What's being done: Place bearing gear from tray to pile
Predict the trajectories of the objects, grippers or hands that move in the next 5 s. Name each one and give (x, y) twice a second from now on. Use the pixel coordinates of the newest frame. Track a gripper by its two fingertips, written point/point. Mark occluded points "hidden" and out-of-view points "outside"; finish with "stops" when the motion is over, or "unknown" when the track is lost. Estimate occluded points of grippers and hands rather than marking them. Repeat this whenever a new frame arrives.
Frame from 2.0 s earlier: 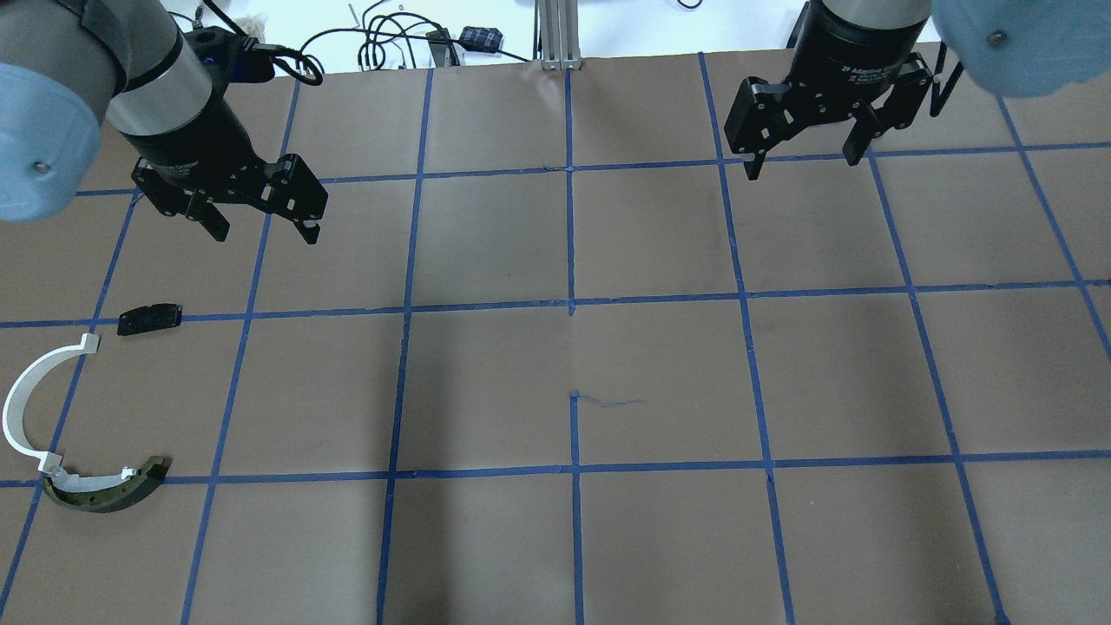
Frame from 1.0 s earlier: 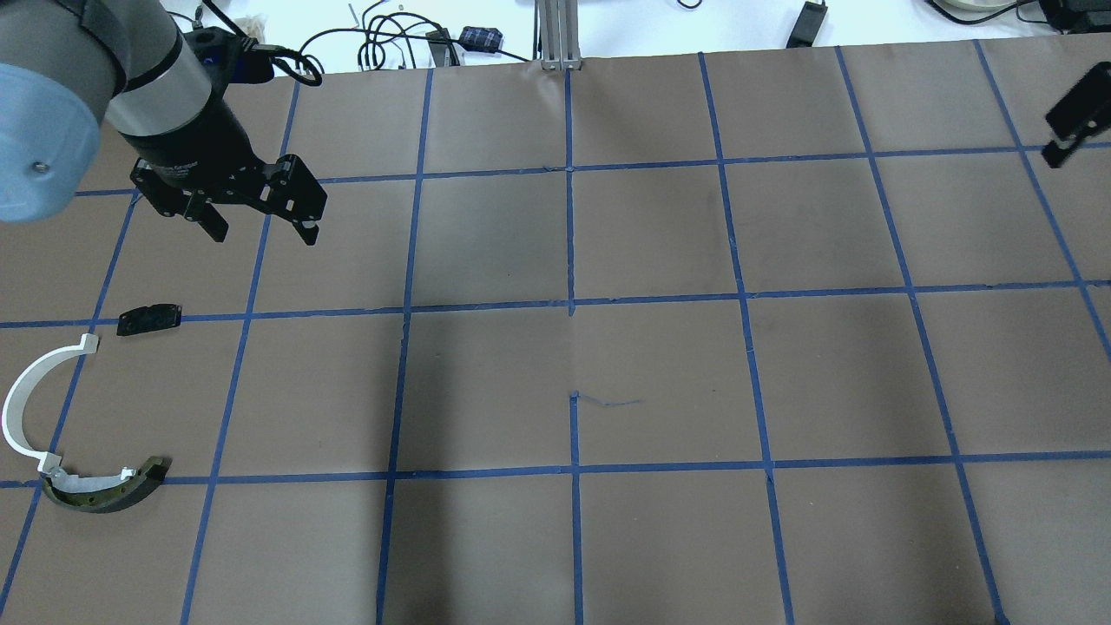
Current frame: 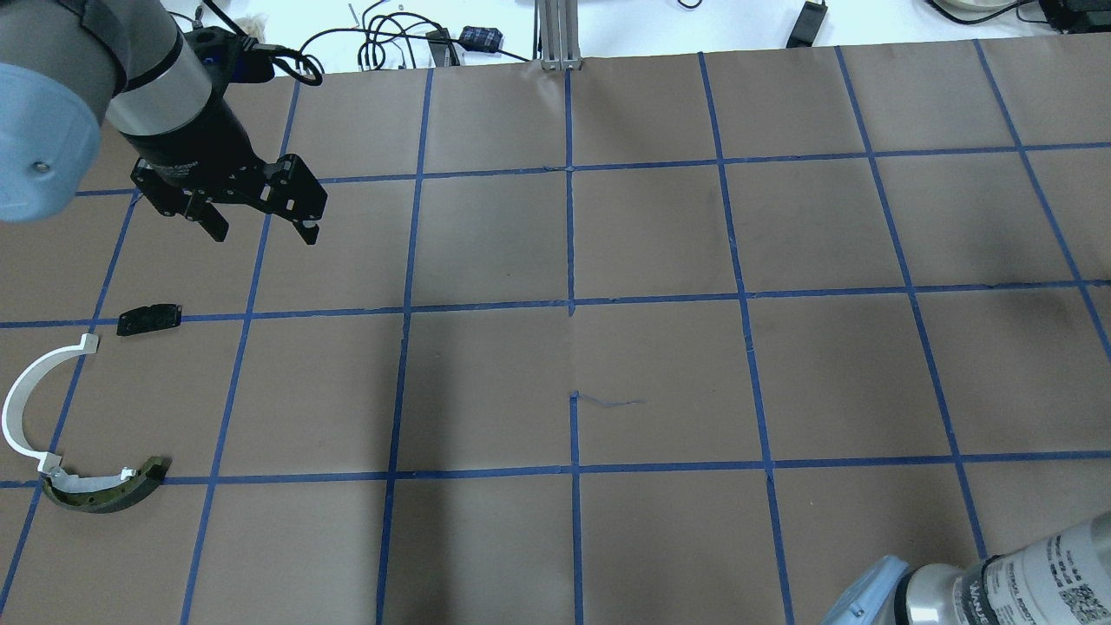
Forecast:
small black bearing gear: hidden hidden hidden hidden hidden hidden hidden hidden (664, 267) (548, 331) (538, 345)
robot's right gripper: outside outside outside outside outside outside outside (907, 216)/(925, 212) (636, 272)/(653, 270) (549, 335)/(565, 335) (589, 281)/(647, 280)

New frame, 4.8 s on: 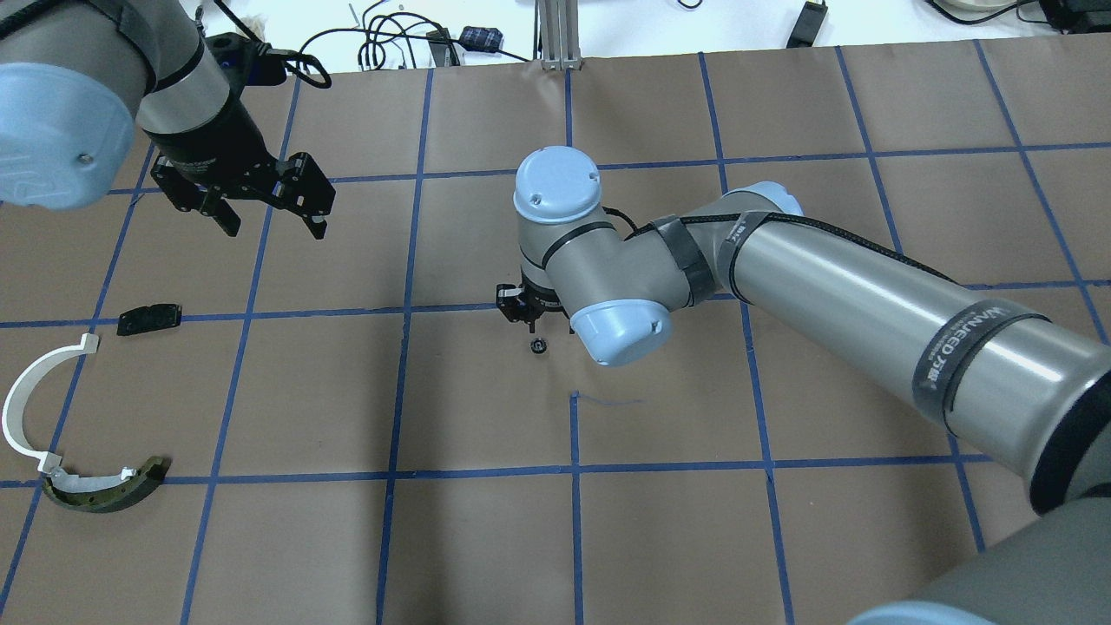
small black bearing gear: (538, 345) (538, 345) (538, 345) (538, 345) (538, 345) (538, 345) (537, 343) (537, 341) (435, 316) (281, 280) (121, 320)
small black bearing gear: hidden hidden hidden hidden hidden hidden hidden hidden hidden (748, 264) (586, 315)
robot's left gripper: (236, 232)/(316, 234) (282, 234)/(359, 234) (422, 264)/(491, 269) (477, 301)/(539, 309) (493, 322)/(552, 331) (509, 336)/(564, 346) (516, 342)/(559, 350) (528, 347)/(543, 350) (473, 307)/(489, 309) (289, 267)/(306, 267) (111, 323)/(129, 321)
robot's right gripper: (546, 330)/(581, 330) (727, 222)/(796, 215) (1041, 213)/outside outside outside outside outside outside (1068, 251)/(1084, 245) (818, 254)/(835, 251) (584, 314)/(600, 314)

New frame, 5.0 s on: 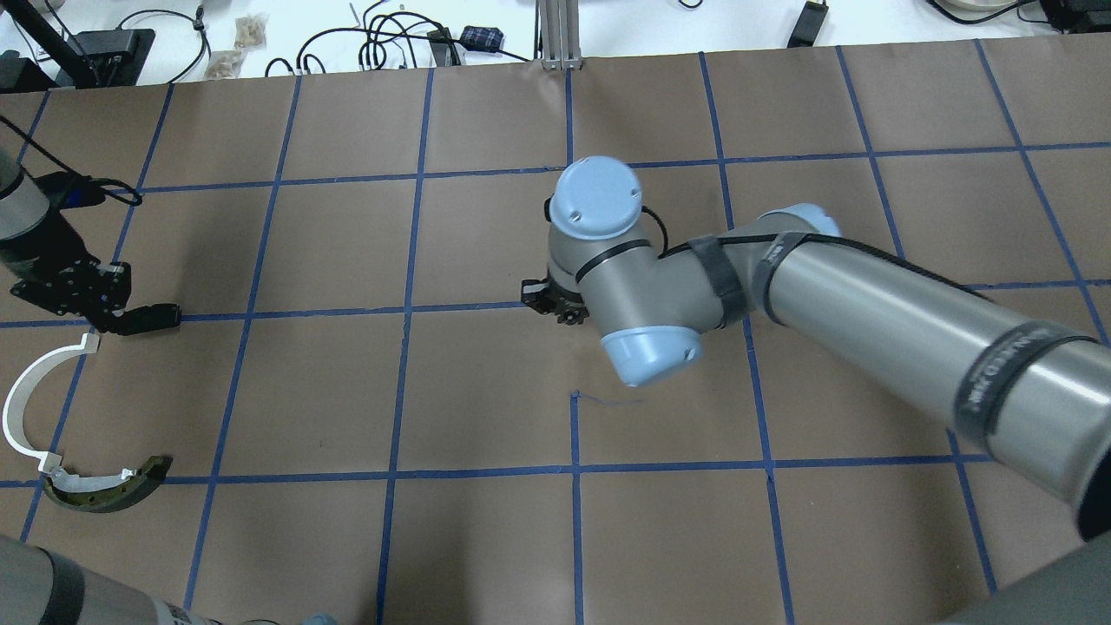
small black bearing gear: (109, 325) (97, 360) (102, 366) (110, 370) (116, 373) (116, 373) (116, 373) hidden hidden hidden hidden
small black bearing gear: (571, 319) (517, 346) (512, 349) (512, 349) (512, 349) (512, 349) (512, 349) (512, 349) (512, 349) (512, 349) (495, 333)
robot's left gripper: (105, 328)/(123, 326) (81, 367)/(98, 364) (98, 376)/(114, 373) (75, 374)/(124, 364) (105, 301)/(169, 296) (272, 248)/(334, 248) (412, 277)/(474, 277) (463, 325)/(524, 328) (477, 347)/(536, 352) (488, 354)/(528, 358) (499, 351)/(518, 353)
robot's right gripper: (575, 319)/(591, 319) (512, 350)/(529, 352) (565, 265)/(630, 266) (722, 199)/(803, 190) (771, 195)/(866, 179) (787, 171)/(885, 152) (769, 165)/(865, 155) (769, 165)/(865, 156) (776, 162)/(872, 154) (773, 178)/(868, 169) (770, 178)/(864, 170)

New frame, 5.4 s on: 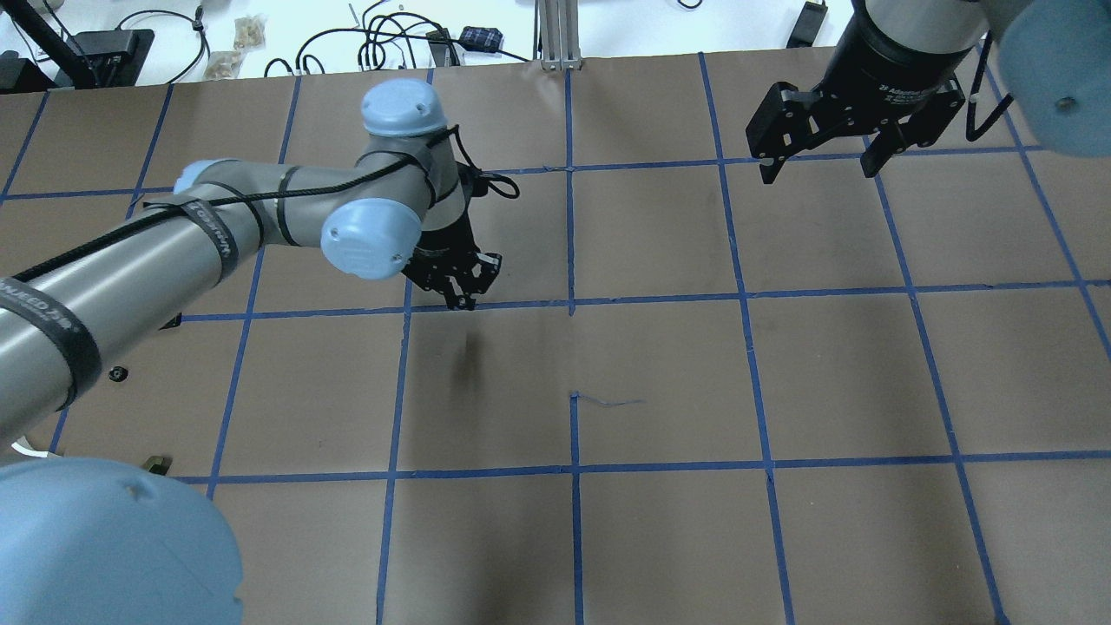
small black bearing gear: (462, 304) (263, 263) (136, 310) (129, 336) (123, 359) (123, 364) (127, 369) stops
robot's left gripper: (449, 306)/(465, 306) (242, 259)/(258, 260) (125, 316)/(142, 316) (115, 356)/(132, 356) (111, 365)/(127, 365) (108, 370)/(124, 370) (108, 375)/(125, 375) (92, 372)/(138, 372) (101, 321)/(164, 318) (133, 226)/(202, 227) (155, 196)/(240, 195)

